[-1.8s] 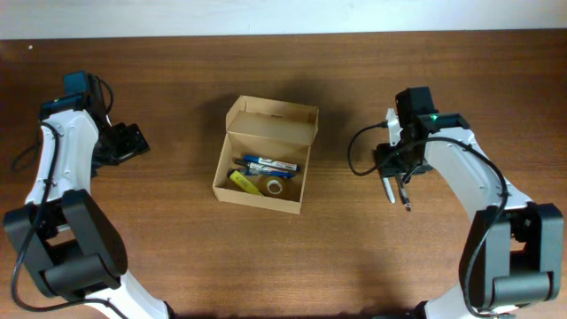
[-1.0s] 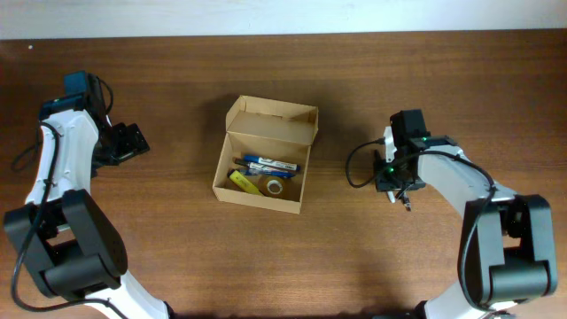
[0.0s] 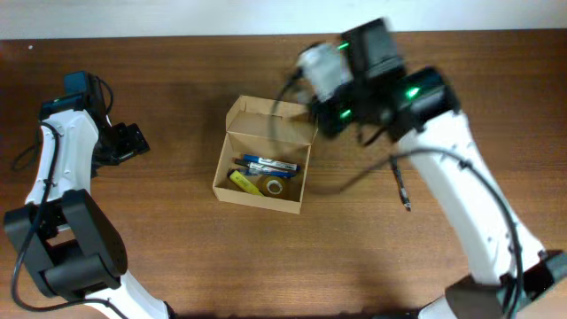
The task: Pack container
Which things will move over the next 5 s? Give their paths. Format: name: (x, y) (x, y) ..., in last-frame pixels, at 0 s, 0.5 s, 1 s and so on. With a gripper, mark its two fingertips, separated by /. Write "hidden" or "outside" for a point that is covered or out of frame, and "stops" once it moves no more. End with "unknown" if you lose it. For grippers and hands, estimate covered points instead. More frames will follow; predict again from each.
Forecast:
black pen: (400, 183) (400, 183) (400, 183) (400, 183) (400, 183) (400, 183) (401, 183) (384, 146) (355, 90) hidden hidden
robot's right gripper: (312, 110)/(312, 109) (263, 163)/(264, 163) (265, 189)/(269, 169) (278, 131)/(297, 99) (421, 93)/(457, 86) (392, 170)/(413, 168) (398, 176)/(407, 175) (395, 148)/(396, 147) (269, 125)/(269, 124) (258, 173)/(258, 172) (254, 187)/(258, 168)

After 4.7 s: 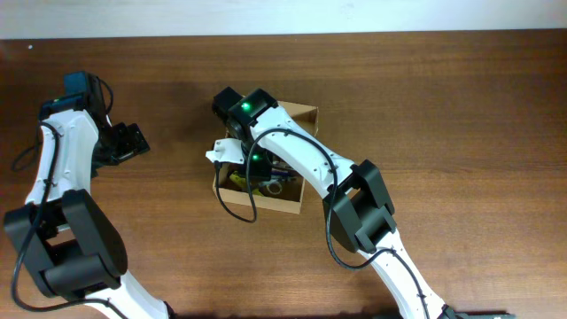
cardboard box with hinged lid: (266, 155) (266, 155) (266, 155) (266, 155) (266, 155) (259, 154) (258, 154) (258, 154) (257, 145) (260, 141) (265, 148)
robot's left gripper: (101, 174)/(141, 154) (101, 174)/(141, 154) (125, 162)/(161, 139) (181, 135)/(181, 135) (200, 136)/(200, 136) (194, 138)/(194, 138) (212, 138)/(212, 138) (223, 138)/(223, 138) (228, 115)/(228, 115) (226, 80)/(226, 80) (234, 89)/(234, 89)
robot's right gripper: (257, 177)/(257, 177) (256, 181)/(262, 167) (292, 94)/(306, 84) (381, 86)/(381, 86) (331, 131)/(331, 131) (305, 121)/(305, 121) (327, 118)/(327, 118) (311, 130)/(311, 130) (289, 106)/(289, 106) (295, 98)/(295, 98) (300, 94)/(300, 94)

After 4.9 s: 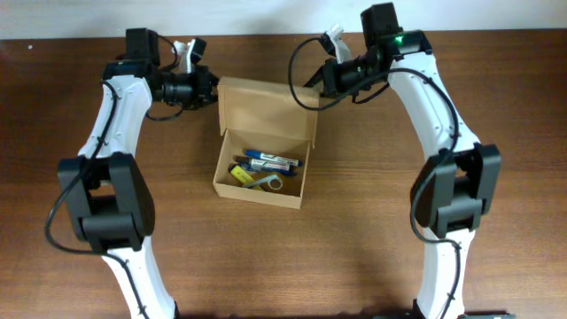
cardboard box with hinged lid: (266, 144) (262, 164) (263, 167) stops
robot's left gripper: (234, 89)/(234, 89) (220, 105)/(220, 105) (216, 139)/(216, 139) (219, 168)/(219, 168) (216, 159)/(216, 159) (152, 105)/(152, 105) (123, 161)/(123, 161) (120, 217)/(157, 215) (109, 216)/(167, 213) stops
robot's right gripper: (303, 92)/(303, 92) (295, 123)/(295, 123) (292, 166)/(292, 166) (296, 185)/(296, 185) (298, 169)/(298, 169) (401, 78)/(401, 78) (479, 163)/(479, 163) (478, 238)/(500, 238) (451, 234)/(518, 232) (451, 234)/(518, 232) (475, 174)/(537, 190)

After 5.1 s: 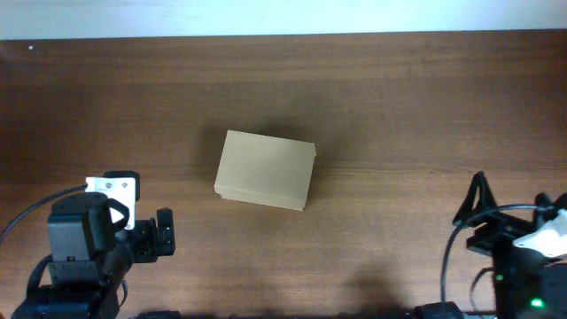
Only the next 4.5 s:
robot's left gripper: (109, 216)/(167, 213) (109, 216)/(167, 213) (109, 216)/(167, 213) (109, 216)/(167, 213) (109, 216)/(167, 213) (75, 158)/(141, 148) (104, 187)/(159, 177) (128, 201)/(177, 194) stops
robot's right gripper: (476, 174)/(534, 193) (432, 181)/(476, 195) (420, 189)/(463, 203) (409, 191)/(451, 200) stops

